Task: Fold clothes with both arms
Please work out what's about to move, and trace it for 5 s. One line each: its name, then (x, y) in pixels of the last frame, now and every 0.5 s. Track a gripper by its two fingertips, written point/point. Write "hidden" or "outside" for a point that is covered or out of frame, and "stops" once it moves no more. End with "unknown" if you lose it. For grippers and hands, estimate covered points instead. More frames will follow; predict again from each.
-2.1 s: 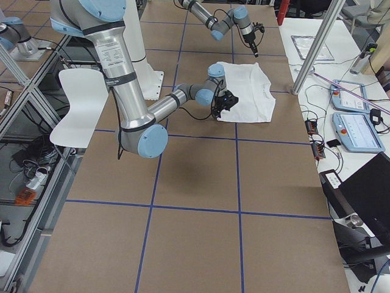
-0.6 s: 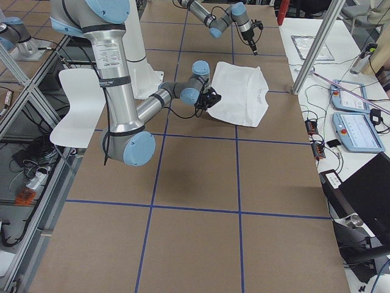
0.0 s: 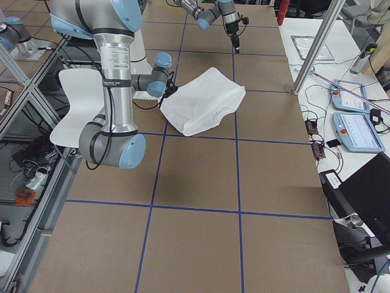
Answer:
white t-shirt: (203, 102) (197, 102) (196, 103) (196, 103) (196, 102) (205, 96) (213, 92) (219, 89) (225, 86) stops
robot's left gripper: (240, 53)/(240, 54) (220, 54)/(221, 55) (205, 65)/(206, 67) (202, 70)/(204, 72) (205, 71)/(206, 74) (216, 68)/(216, 68) (244, 64)/(244, 64) (258, 65)/(258, 65) (255, 60)/(256, 62) (248, 53)/(249, 54) (245, 50)/(246, 51)
robot's right gripper: (161, 97)/(161, 97) (155, 94)/(149, 98) (185, 93)/(173, 101) (201, 96)/(189, 105) (203, 98)/(191, 107) (203, 99)/(191, 108) (204, 97)/(192, 106) (207, 92)/(195, 101) (200, 86)/(191, 96) (190, 83)/(188, 94) (191, 85)/(193, 94)

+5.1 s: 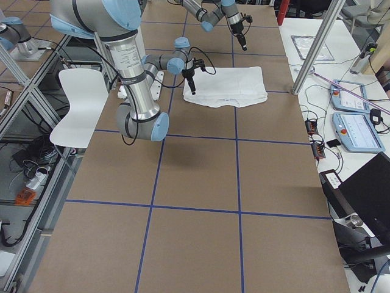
robot's left gripper: (245, 50)/(246, 51) (245, 50)/(246, 51) (245, 50)/(246, 51) (244, 48)/(245, 49) (244, 48)/(245, 49) (244, 48)/(245, 49) (244, 48)/(245, 49) (243, 47)/(245, 49) (243, 47)/(245, 48) (243, 47)/(245, 48) (233, 43)/(234, 43)
robot's right gripper: (191, 86)/(194, 95) (191, 92)/(195, 100) (188, 99)/(192, 108) (187, 94)/(187, 103) (189, 86)/(181, 95) (189, 90)/(179, 97) (190, 92)/(179, 99) (190, 94)/(181, 101) (190, 95)/(182, 100) (187, 97)/(186, 97) (187, 95)/(186, 95)

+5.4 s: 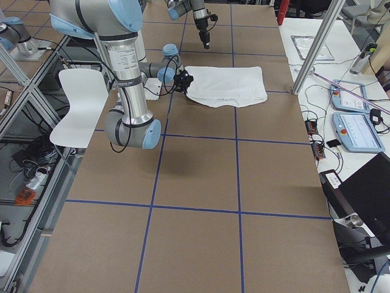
white t-shirt: (225, 86) (225, 86) (225, 86) (225, 86) (225, 86) (221, 86) (214, 86) (211, 87) (213, 88) (219, 88) (223, 88)
robot's left gripper: (208, 48)/(210, 49) (196, 60)/(198, 62) (190, 65)/(193, 67) (186, 67)/(188, 70) (187, 69)/(187, 69) (185, 67)/(185, 67) (174, 66)/(175, 66) (169, 63)/(170, 63) (185, 58)/(185, 58) (208, 57)/(208, 57) (223, 57)/(223, 57)
robot's right gripper: (186, 94)/(186, 94) (186, 94)/(186, 94) (186, 94)/(186, 94) (186, 93)/(186, 94) (186, 93)/(186, 94) (184, 93)/(184, 94) (173, 93)/(172, 94) (170, 91)/(169, 92) (189, 86)/(189, 86) (213, 87)/(212, 87) (230, 88)/(229, 88)

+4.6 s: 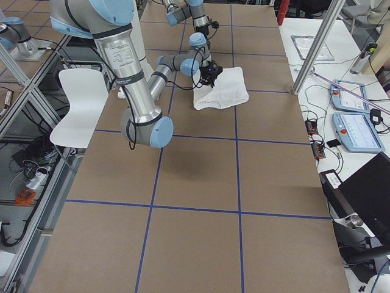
white t-shirt: (219, 89) (223, 88) (228, 87) (232, 86) stops
robot's left gripper: (210, 57)/(210, 57) (224, 57)/(225, 57) (235, 62)/(235, 62) (241, 62)/(242, 62) (249, 56)/(251, 58) (249, 49)/(249, 51) (246, 28)/(244, 31) (242, 6)/(238, 10) outside outside outside
robot's right gripper: (215, 87)/(214, 87) (232, 88)/(231, 89) (240, 89)/(240, 90) (245, 90)/(244, 91) (256, 93)/(249, 100) (259, 111)/(252, 123) (254, 143)/(251, 160) (235, 177)/(236, 197) (222, 177)/(224, 199) (220, 176)/(221, 198) (219, 176)/(221, 197)

